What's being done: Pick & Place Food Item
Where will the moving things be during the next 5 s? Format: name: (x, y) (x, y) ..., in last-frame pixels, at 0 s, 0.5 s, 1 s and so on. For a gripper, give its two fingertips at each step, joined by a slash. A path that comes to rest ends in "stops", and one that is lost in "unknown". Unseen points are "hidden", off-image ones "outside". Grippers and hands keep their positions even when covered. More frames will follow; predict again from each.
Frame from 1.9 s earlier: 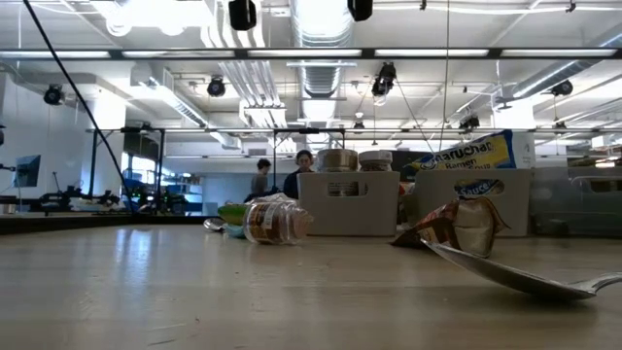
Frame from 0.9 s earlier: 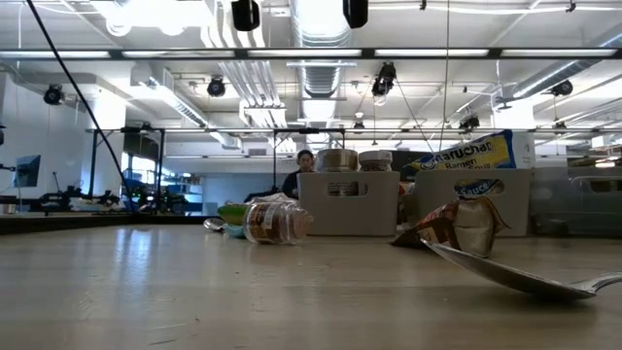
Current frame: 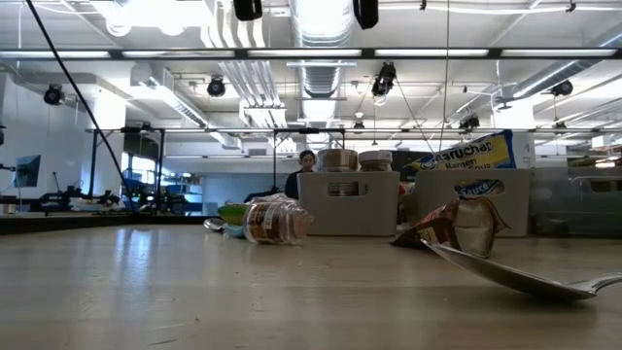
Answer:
black ladle: hidden hidden (536, 72) (551, 104) (567, 138) (572, 153) (574, 175) (575, 196) stops
robot's right gripper: outside (394, 10)/(394, 10) (497, 65)/(497, 65) (553, 122)/(554, 123) (584, 148)/(585, 148) (594, 161)/(594, 161) (590, 177)/(590, 177) (591, 185)/(592, 185) (594, 189)/(594, 189) (585, 181)/(597, 177) (520, 102)/(527, 109)

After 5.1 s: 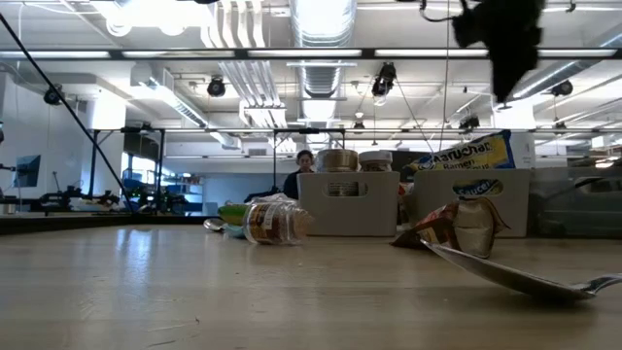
red-orange ramen packet: hidden hidden hidden hidden hidden (412, 197) (415, 188) (424, 176) (434, 163) (436, 156) (434, 161)
robot's right gripper: (496, 97)/(499, 103) (417, 130)/(416, 138) (414, 168)/(413, 174) (409, 181)/(408, 186) (409, 188)/(409, 189) (413, 187)/(413, 187) (415, 166)/(415, 166) (427, 142)/(427, 142) (453, 134)/(453, 134) (444, 130)/(444, 130) (436, 140)/(436, 140)

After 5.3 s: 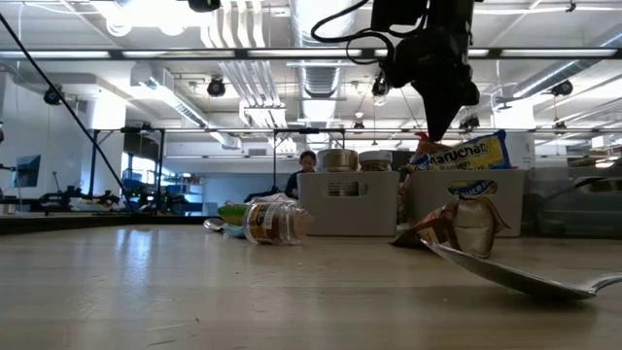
green-yellow ramen packet: (255, 211) (255, 211) (255, 211) (255, 211) (255, 211) (255, 211) (255, 211) (257, 212) (257, 211) (258, 201) (264, 167)
robot's left gripper: outside outside outside (243, 77)/(253, 59) (250, 143)/(251, 147) (252, 189)/(245, 202) (261, 203)/(255, 220) (261, 211)/(257, 223) (257, 222)/(257, 222) (257, 182)/(257, 182) (253, 117)/(253, 117)
robot's right gripper: (436, 140)/(436, 140) (436, 138)/(437, 138) (442, 107)/(449, 116) (443, 54)/(454, 68) (442, 55)/(452, 67) (442, 56)/(451, 69) (444, 55)/(453, 67) (444, 54)/(453, 67) (445, 52)/(454, 65) (445, 52)/(453, 65) (393, 15)/(394, 29)

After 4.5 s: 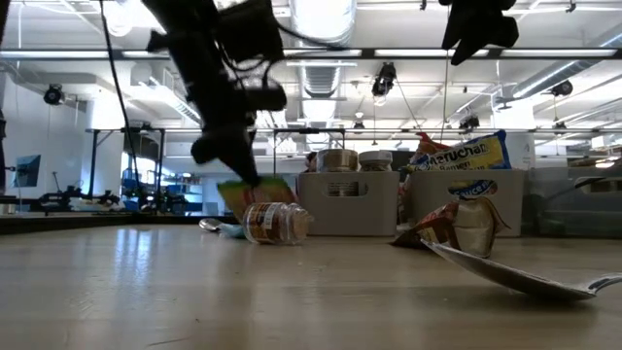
green-yellow ramen packet: (258, 201) (264, 167) (271, 132) (280, 103) (289, 85) (291, 81) (296, 80) (331, 83) (392, 102) (434, 138) (433, 170)
robot's left gripper: (257, 182)/(257, 182) (253, 117)/(253, 117) (252, 91)/(252, 91) (265, 74)/(265, 74) (273, 51)/(273, 51) (281, 39)/(281, 39) (286, 30)/(289, 20) (276, 9)/outside (239, 21)/outside (235, 28)/outside (234, 29)/outside
robot's right gripper: (445, 52)/(453, 65) (393, 15)/(394, 29) (331, 20)/(332, 35) (298, 18)/(299, 39) (285, 22)/(286, 34) (290, 34)/(290, 38) (295, 39)/(295, 39) (321, 44)/(321, 44) (391, 72)/(391, 72) (422, 118)/(422, 118) (426, 157)/(426, 157)

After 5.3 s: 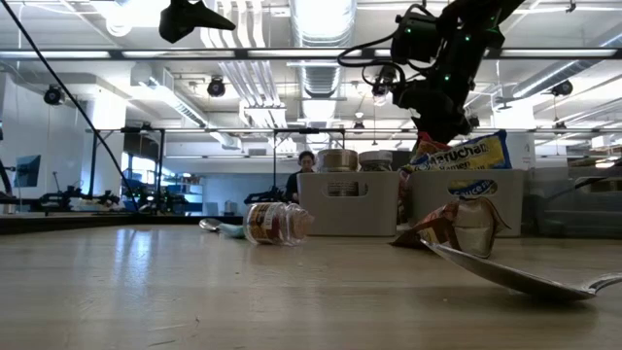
teal-handled metal scoop: (224, 228) (224, 228) (224, 228) (224, 228) (224, 228) (224, 228) (221, 228) (207, 228) (205, 227) (209, 216) (220, 186)
robot's left gripper: (234, 29)/outside (232, 32)/outside (213, 52)/(228, 10) (181, 118)/(217, 95) (214, 179)/(253, 168) (213, 216)/(241, 212) (204, 237)/(231, 235) (206, 240)/(209, 240) (210, 231)/(213, 231) (219, 220)/(222, 220) (230, 187)/(232, 187)
robot's right gripper: (420, 167)/(420, 167) (416, 161)/(421, 164) (433, 112)/(441, 121) (424, 48)/(430, 65) (422, 50)/(429, 67) (417, 39)/(424, 58) (419, 31)/(425, 52) (419, 30)/(425, 52) (473, 61)/(487, 77) (552, 117)/(571, 123) (591, 152)/(611, 152)

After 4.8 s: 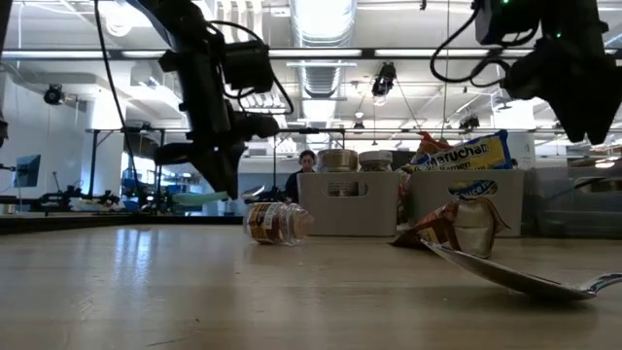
teal-handled metal scoop: (218, 196) (223, 170) (273, 71) (294, 5) hidden hidden hidden (468, 26) (516, 69) (545, 117) (561, 147)
robot's left gripper: (227, 199)/(229, 199) (233, 173)/(235, 172) (285, 78)/(286, 75) (305, 8)/(306, 5) outside outside outside outside outside outside outside
robot's right gripper: (580, 141)/(599, 143) (577, 151)/(597, 151) (424, 28)/(437, 52) outside/(331, 23) outside/(294, 4) outside outside/(324, 2) (433, 31)/(434, 33) (520, 86)/(522, 87) (561, 137)/(563, 137) (579, 166)/(581, 166)

